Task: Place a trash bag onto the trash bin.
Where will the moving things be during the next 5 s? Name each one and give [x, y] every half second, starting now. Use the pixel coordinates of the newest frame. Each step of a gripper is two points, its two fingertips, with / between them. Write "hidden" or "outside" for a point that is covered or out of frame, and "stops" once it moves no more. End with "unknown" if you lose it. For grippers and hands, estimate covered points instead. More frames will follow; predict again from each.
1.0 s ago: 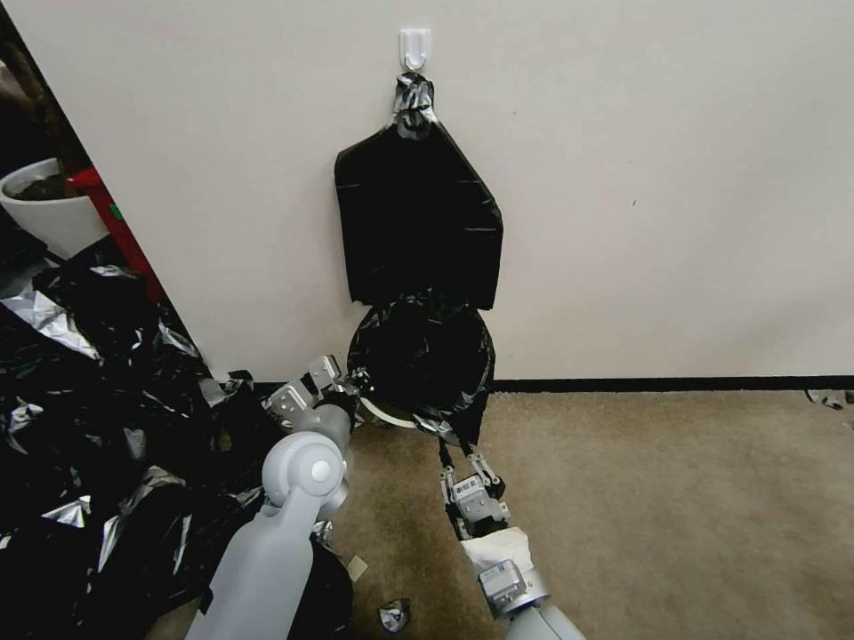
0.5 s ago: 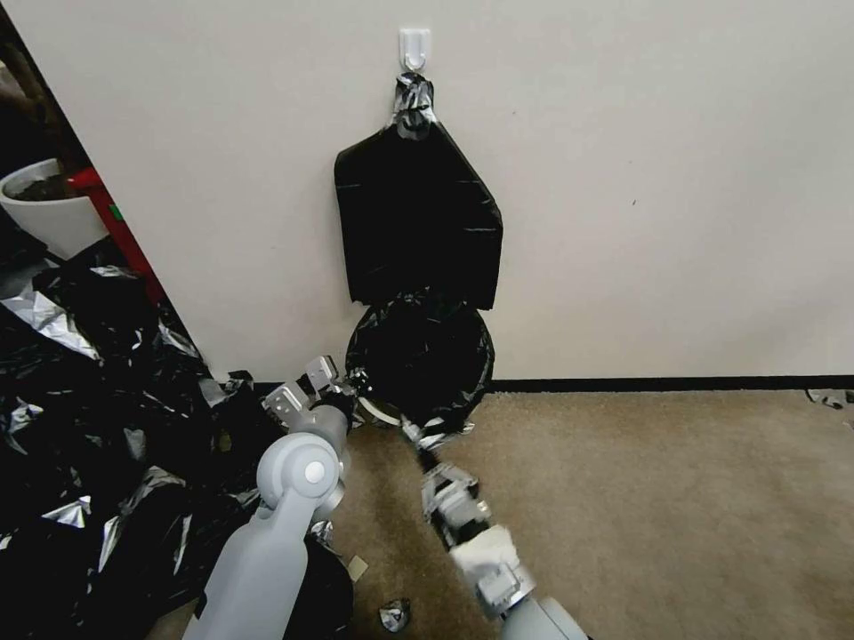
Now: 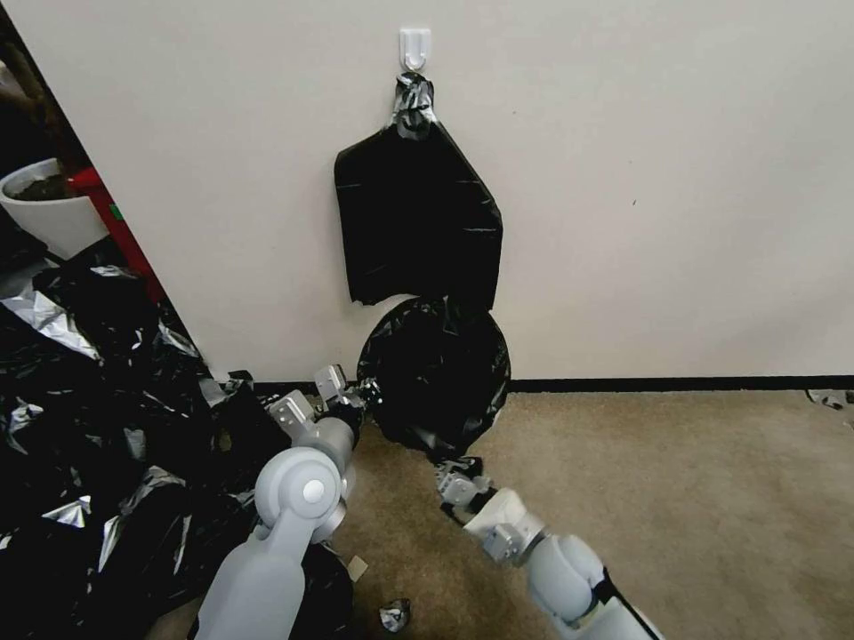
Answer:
round trash bin: [434, 377] [430, 371] [423, 369] [431, 377] [448, 399] [450, 408] [468, 418] [479, 425] [482, 426] [479, 427] [444, 443]
black trash bag: [434, 376] [430, 368] [423, 367] [431, 375] [448, 397] [450, 407] [468, 417] [479, 424] [482, 425] [479, 426] [444, 440]
robot's left gripper: [377, 374]/[378, 373] [375, 371]/[376, 370] [367, 362]/[369, 361] [371, 364]/[372, 363] [384, 380]/[386, 380] [384, 381]/[386, 380] [409, 388]/[411, 388] [412, 393]/[414, 393] [415, 393]/[417, 393] [408, 391]/[409, 391] [377, 408]/[379, 408]
robot's right gripper: [421, 444]/[421, 444] [459, 441]/[459, 442] [428, 492]/[417, 532] [443, 375]/[401, 415] [457, 378]/[441, 376] [467, 387]/[466, 387] [478, 406]/[478, 406] [493, 390]/[493, 390] [453, 410]/[453, 410] [470, 395]/[467, 395] [452, 362]/[420, 374]

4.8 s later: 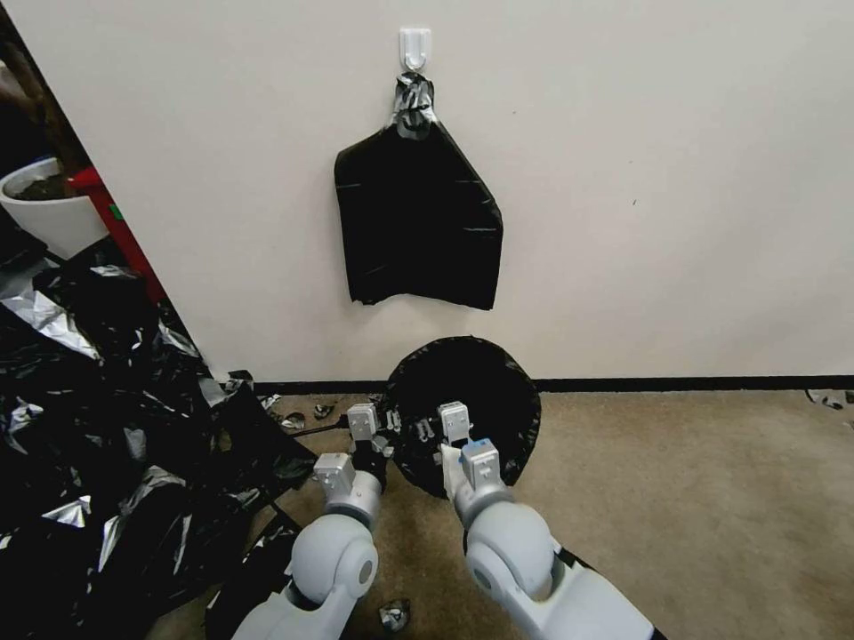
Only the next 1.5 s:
round trash bin: [462, 420] [416, 477] [411, 496] [412, 497]
black trash bag: [462, 419] [416, 472] [411, 493] [412, 495]
robot's left gripper: [394, 394]/[396, 393] [355, 452]/[356, 452] [324, 469]/[352, 458] [303, 445]/[357, 432]
robot's right gripper: [434, 398]/[416, 403] [516, 308]/[454, 330] [540, 337]/[474, 348] [583, 352]/[516, 350]

